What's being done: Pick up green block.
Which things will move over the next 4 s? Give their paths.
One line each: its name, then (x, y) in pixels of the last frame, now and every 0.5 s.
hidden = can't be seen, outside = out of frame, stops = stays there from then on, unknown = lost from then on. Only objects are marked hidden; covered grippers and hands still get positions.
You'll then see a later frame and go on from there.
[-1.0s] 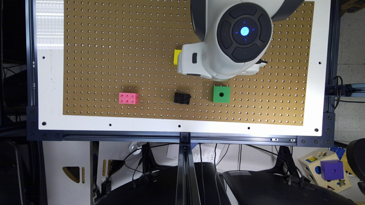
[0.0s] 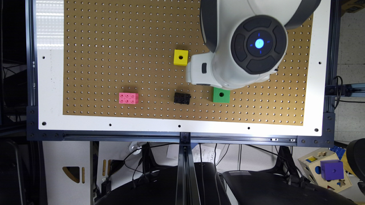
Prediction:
gripper: (218, 82) (218, 83) (220, 85) (223, 93) (222, 94) (225, 98) (224, 99) (226, 98) (229, 98)

